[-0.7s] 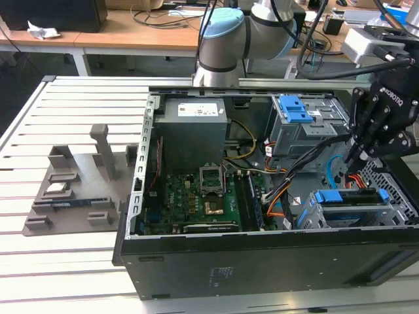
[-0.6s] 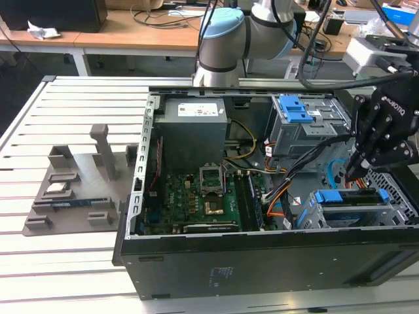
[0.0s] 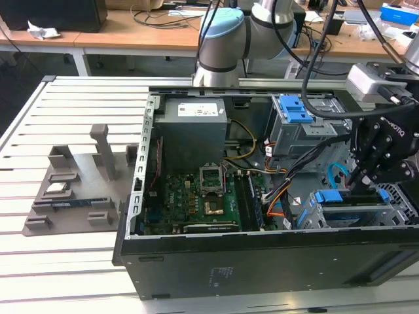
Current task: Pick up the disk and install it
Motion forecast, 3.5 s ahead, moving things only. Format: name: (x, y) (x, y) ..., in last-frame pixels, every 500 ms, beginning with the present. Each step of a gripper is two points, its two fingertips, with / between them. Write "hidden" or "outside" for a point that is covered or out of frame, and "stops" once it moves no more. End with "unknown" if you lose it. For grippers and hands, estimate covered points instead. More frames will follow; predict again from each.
black robot gripper: (349, 191)/(354, 193) (349, 192)/(354, 194) (349, 194)/(354, 195) (348, 195)/(354, 197) (348, 195)/(353, 197) (349, 192)/(354, 194) (352, 183)/(357, 185) (355, 174)/(360, 176)

